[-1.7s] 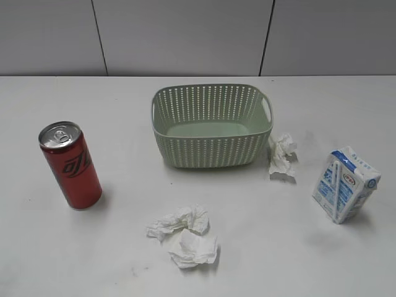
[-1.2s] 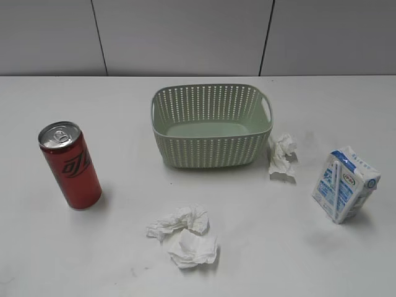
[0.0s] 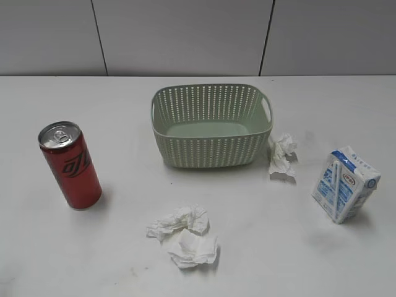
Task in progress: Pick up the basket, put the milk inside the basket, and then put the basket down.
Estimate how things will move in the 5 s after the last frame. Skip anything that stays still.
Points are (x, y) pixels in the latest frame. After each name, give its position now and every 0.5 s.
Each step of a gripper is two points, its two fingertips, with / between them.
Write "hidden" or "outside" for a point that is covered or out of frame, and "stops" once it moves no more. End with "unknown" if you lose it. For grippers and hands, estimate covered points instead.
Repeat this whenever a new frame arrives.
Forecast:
green plastic basket: (212, 126) (212, 126) (212, 126) (212, 126) (213, 128) (214, 131) (217, 118) (223, 83) (223, 117) (228, 160) (223, 161)
robot's left gripper: outside outside outside/(14, 12) (109, 55)/(136, 57) (142, 117)/(166, 122) (155, 129)/(174, 131) (168, 128)/(168, 128) (157, 92)/(158, 92) (147, 129)/(148, 129) (159, 177)/(160, 177) (146, 158)/(146, 158)

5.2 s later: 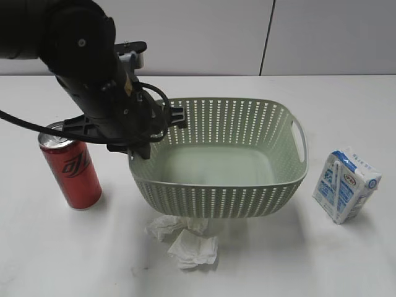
green plastic basket: (218, 157) (219, 157) (220, 157) (221, 157) (223, 160) (225, 162) (227, 165) (216, 157) (210, 168) (210, 166) (211, 161)
blue and white milk carton: (346, 185) (348, 182) (350, 179) (353, 176) (328, 149) (302, 121) (276, 93) (248, 129) (237, 160) (237, 159) (238, 154)
robot's left gripper: (145, 156)/(146, 156) (146, 156)/(146, 156) (146, 156)/(146, 156) (147, 158)/(148, 158) (152, 156)/(153, 156) (156, 154)/(156, 154) (155, 164)/(156, 164) (147, 159)/(148, 159) (142, 162)/(142, 162) stops
robot's right gripper: outside (352, 170)/(388, 162) (342, 188)/(368, 183) (346, 181)/(362, 179) (368, 124)/(384, 121) (384, 57)/outside (270, 87)/(290, 82) (236, 133)/(253, 128) (227, 140)/(257, 130) (261, 93)/(300, 82) (391, 87)/outside

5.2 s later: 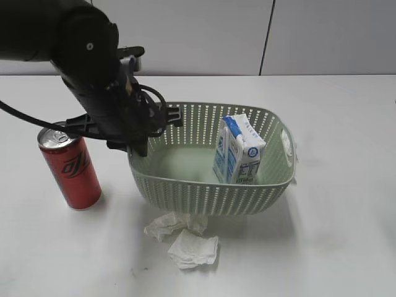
green plastic basket: (212, 158) (216, 117) (217, 113) (216, 119) (216, 122) stops
blue and white milk carton: (239, 152) (240, 109) (239, 106) (237, 112) stops
robot's left gripper: (144, 155)/(144, 155) (155, 116)/(155, 116) (160, 103)/(161, 103) (165, 108)/(165, 107) (166, 122)/(167, 122) (165, 121)/(166, 121) (149, 109)/(182, 105) (112, 46)/(144, 44) outside/(85, 3) outside outside

